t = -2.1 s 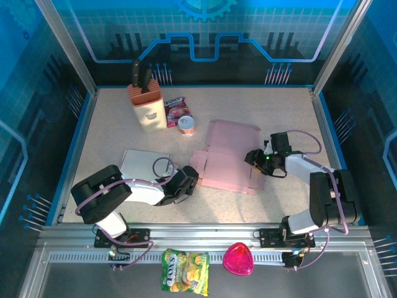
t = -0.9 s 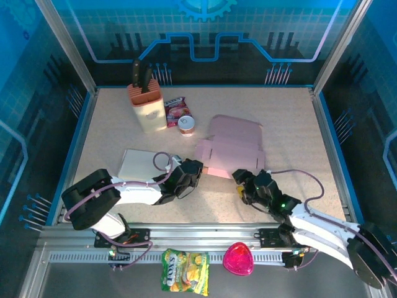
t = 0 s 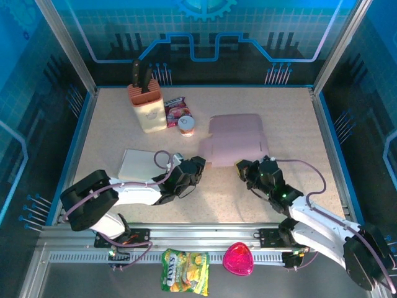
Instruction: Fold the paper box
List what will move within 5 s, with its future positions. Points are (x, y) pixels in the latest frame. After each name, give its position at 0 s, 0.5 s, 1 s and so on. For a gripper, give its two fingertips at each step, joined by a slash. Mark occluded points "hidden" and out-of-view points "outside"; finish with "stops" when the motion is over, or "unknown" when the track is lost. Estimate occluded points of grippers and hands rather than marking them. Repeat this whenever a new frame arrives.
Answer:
pink paper box: (234, 142) (243, 129) (239, 133) (238, 135) (239, 133) (238, 153) (236, 162) (237, 165) (236, 165) (238, 163) (236, 167)
robot's left gripper: (203, 164)/(204, 160) (198, 155)/(215, 157) (196, 145)/(214, 157) (206, 142)/(207, 143) (209, 128)/(209, 128) (206, 147)/(207, 147) (204, 156)/(204, 156) (205, 159)/(205, 159) (204, 160)/(204, 160) (204, 164)/(204, 164) (183, 165)/(195, 167)
robot's right gripper: (237, 163)/(237, 164) (247, 136)/(247, 136) (246, 139)/(246, 140) (246, 140)/(246, 140) (260, 111)/(265, 126) (258, 115)/(264, 131) (237, 131)/(244, 143) (233, 136)/(237, 145) (232, 138)/(233, 141) (231, 140)/(231, 141) (230, 147)/(230, 148)

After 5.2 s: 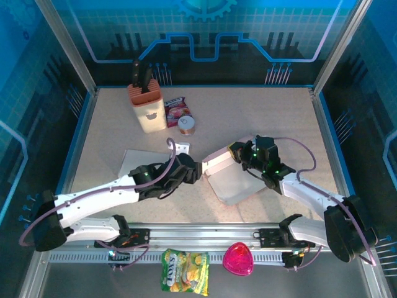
robot's left gripper: (185, 164)/(198, 166) (200, 166)/(217, 167) (207, 169)/(226, 168) (213, 174)/(231, 170) (200, 166)/(217, 160) (183, 160)/(196, 156) (177, 165)/(185, 165) (187, 163)/(195, 165) (195, 162)/(203, 167) (198, 164)/(204, 168) (202, 164)/(207, 167)

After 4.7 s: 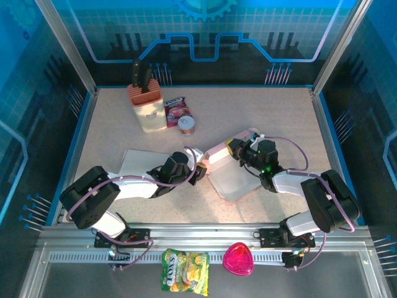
robot's left gripper: (200, 164)/(205, 167) (203, 163)/(207, 166) (202, 162)/(208, 165) (201, 160)/(208, 163) (202, 159)/(207, 162) (202, 157)/(208, 160) (203, 154)/(208, 155) (203, 157)/(208, 158) (204, 157)/(206, 157) stops

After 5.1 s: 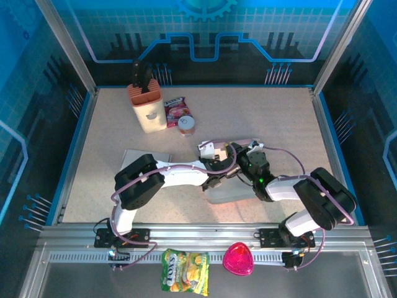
pink paper box: (233, 169) (233, 169) (223, 159) (216, 163) (215, 160) (214, 160) (211, 160) (211, 160) (211, 159) stops
robot's left gripper: (202, 156)/(203, 156) (201, 157)/(201, 157) (190, 155)/(191, 155) (183, 155)/(184, 155) (189, 141)/(190, 141) (193, 143)/(193, 143) stops
robot's right gripper: (226, 144)/(226, 145) (225, 145)/(225, 145) (239, 136)/(239, 148) (261, 134)/(263, 140) (257, 135)/(260, 137) (250, 139)/(253, 139) (243, 145)/(247, 144) (238, 145)/(242, 143) (235, 145)/(241, 143) (234, 145)/(241, 143) (237, 144)/(242, 142)

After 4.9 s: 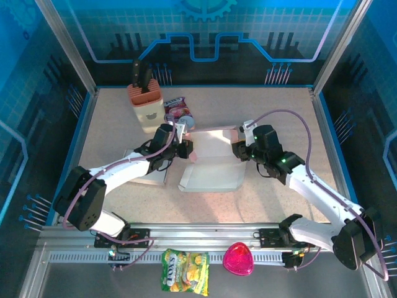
pink paper box: (213, 158) (218, 155) (222, 156) (225, 158) (226, 159) (227, 159) (227, 160) (225, 161) (224, 161) stops
robot's left gripper: (192, 145)/(192, 145) (194, 142)/(195, 142) (197, 144)/(197, 144) (198, 144)/(199, 144) (201, 144)/(201, 144) (200, 145)/(201, 145) (200, 148)/(200, 148) (199, 153)/(201, 153) (199, 153)/(202, 153) (201, 152)/(201, 152) (196, 153)/(202, 153)
robot's right gripper: (235, 144)/(241, 142) (245, 140)/(246, 140) (249, 141)/(250, 141) (251, 141)/(252, 141) (254, 141)/(255, 141) (254, 141)/(254, 141) (253, 145)/(253, 145) (250, 148)/(250, 148) stops

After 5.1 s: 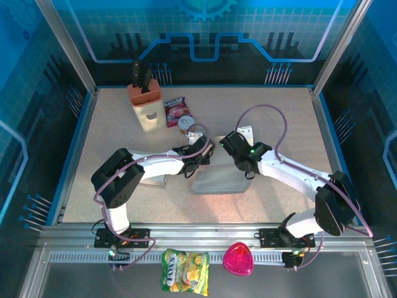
pink paper box: (222, 163) (222, 163) (224, 165) (233, 157) (249, 154) (243, 158) (236, 160) (236, 160) (236, 160) (234, 161) (230, 160)
robot's left gripper: (197, 153)/(202, 153) (198, 153)/(203, 153) (196, 156)/(211, 156) (190, 149)/(204, 148) (187, 166)/(200, 166) (210, 181)/(220, 182) (212, 179)/(221, 180) (206, 173)/(215, 172) (209, 169)/(216, 167) (210, 156)/(217, 154) (212, 148)/(221, 146)
robot's right gripper: (249, 149)/(250, 149) (249, 150)/(250, 149) (252, 151)/(252, 150) (263, 155)/(264, 155) (271, 173)/(271, 173) (257, 184)/(257, 184) (244, 176)/(250, 189) (266, 154)/(268, 155) (258, 165)/(259, 166) (245, 177)/(247, 178) (235, 178)/(238, 181)

